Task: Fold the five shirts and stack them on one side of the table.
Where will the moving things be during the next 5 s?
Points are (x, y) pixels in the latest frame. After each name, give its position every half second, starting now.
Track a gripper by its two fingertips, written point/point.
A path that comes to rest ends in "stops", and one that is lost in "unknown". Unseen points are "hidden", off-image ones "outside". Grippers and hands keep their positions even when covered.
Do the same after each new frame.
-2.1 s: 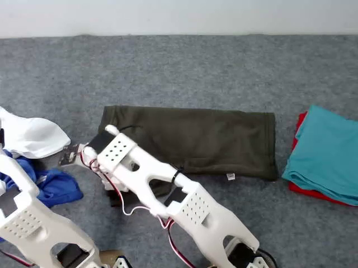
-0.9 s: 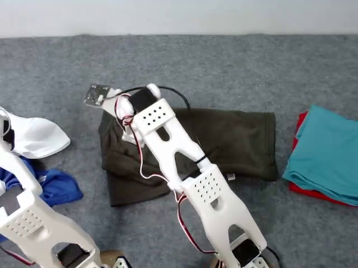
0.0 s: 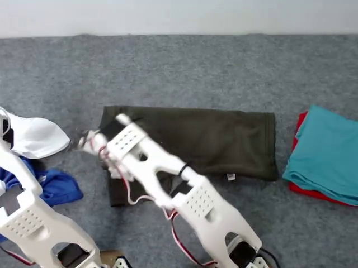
right gripper: (129, 173)/(133, 168) (144, 136)/(148, 131) (138, 144)/(147, 132) (140, 145)/(147, 136) (141, 146)/(146, 139) (144, 145)/(148, 140) (151, 133)/(156, 129) (167, 149)/(175, 138) (168, 152)/(173, 146) (150, 172)/(154, 167) (132, 193)/(136, 187)

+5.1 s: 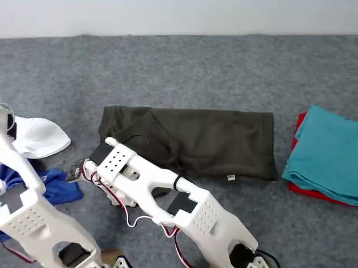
dark olive green shirt: (183, 149) (184, 148) (185, 146) (189, 142) stops
right gripper: (129, 197)/(132, 192) (131, 187)/(134, 182) (135, 173)/(138, 167) (148, 145)/(152, 140) (162, 138)/(168, 132) (150, 131)/(160, 121) (143, 139)/(152, 129) (147, 140)/(154, 132) (154, 139)/(160, 132) (171, 128)/(177, 123) (189, 118)/(195, 114)

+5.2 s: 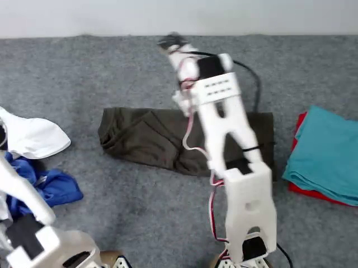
dark olive green shirt: (190, 142) (190, 142) (190, 142) (190, 142) (189, 142) (182, 142) (167, 140) (150, 137) (145, 136) stops
left gripper: (11, 163)/(3, 164) (16, 164)/(8, 166) (17, 165)/(9, 166) (17, 165)/(9, 166) (17, 165)/(9, 166) (16, 164)/(8, 165) (16, 163)/(8, 164) (16, 163)/(8, 164) (16, 163)/(8, 164) (17, 156)/(10, 156) (17, 156)/(10, 156)
right gripper: (196, 114)/(202, 110) (240, 119)/(252, 118) (256, 133)/(273, 133) (257, 143)/(275, 142) (259, 145)/(269, 144) (248, 139)/(253, 138) (212, 130)/(217, 127) (166, 123)/(170, 119) (136, 117)/(140, 113) (123, 120)/(127, 116) (136, 135)/(145, 125)

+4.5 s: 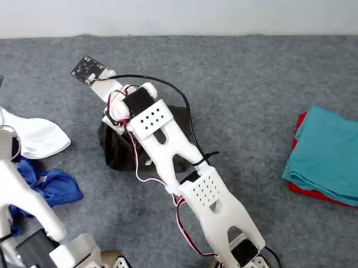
left gripper: (17, 156)/(10, 156) (17, 156)/(10, 156) (17, 156)/(10, 156) (53, 156)/(44, 155) (88, 156)/(78, 154) (95, 157)/(86, 155) (101, 158)/(94, 156) (80, 156)/(73, 155) (51, 155)/(45, 154) (29, 153)/(22, 153) (29, 153)/(22, 153)
right gripper: (123, 120)/(127, 116) (136, 135)/(145, 125) (112, 155)/(121, 142) (164, 137)/(175, 128) (216, 118)/(229, 113) (227, 128)/(240, 123) (238, 138)/(251, 133) (217, 146)/(228, 140) (187, 153)/(196, 147) (162, 159)/(168, 153) (151, 157)/(156, 151)

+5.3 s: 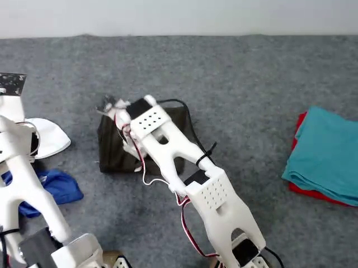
dark olive green shirt: (143, 137) (141, 137) (139, 137) (138, 136) (138, 136) (138, 136) (138, 137) (146, 142) (159, 146) (180, 145) (197, 145)
left gripper: (29, 153)/(22, 153) (29, 153)/(22, 153) (29, 153)/(22, 153) (29, 153)/(22, 153) (29, 153)/(22, 153) (29, 153)/(22, 153) (29, 153)/(22, 153) (30, 157)/(23, 157) (31, 161)/(24, 161) (31, 165)/(24, 164) (32, 168)/(25, 168)
right gripper: (144, 156)/(149, 151) (127, 153)/(131, 148) (116, 154)/(120, 149) (129, 142)/(135, 136) (142, 139)/(154, 134) (142, 154)/(160, 152) (146, 157)/(156, 155) (157, 157)/(164, 155) (174, 156)/(180, 154) (207, 150)/(212, 146) (232, 145)/(237, 141)

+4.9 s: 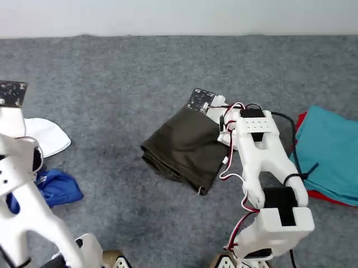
dark olive green shirt: (196, 145) (198, 144) (199, 144) (199, 143) (200, 143) (213, 143) (258, 141) (297, 131) (322, 129) (326, 140) (327, 145)
left gripper: (31, 167)/(25, 167) (33, 171)/(26, 170) (34, 174)/(28, 173) (34, 174)/(27, 174) (34, 174)/(27, 174) (34, 174)/(27, 174) (34, 174)/(27, 174) (34, 174)/(27, 174) (34, 175)/(27, 175) (36, 178)/(29, 178) (36, 179)/(30, 179)
right gripper: (234, 145)/(237, 140) (224, 144)/(234, 144) (215, 142)/(231, 147) (207, 151)/(225, 159) (213, 150)/(220, 153) (231, 148)/(237, 149) (267, 142)/(274, 143) (301, 137)/(308, 137) (328, 138)/(334, 137) (344, 149)/(350, 149) (341, 150)/(353, 151)

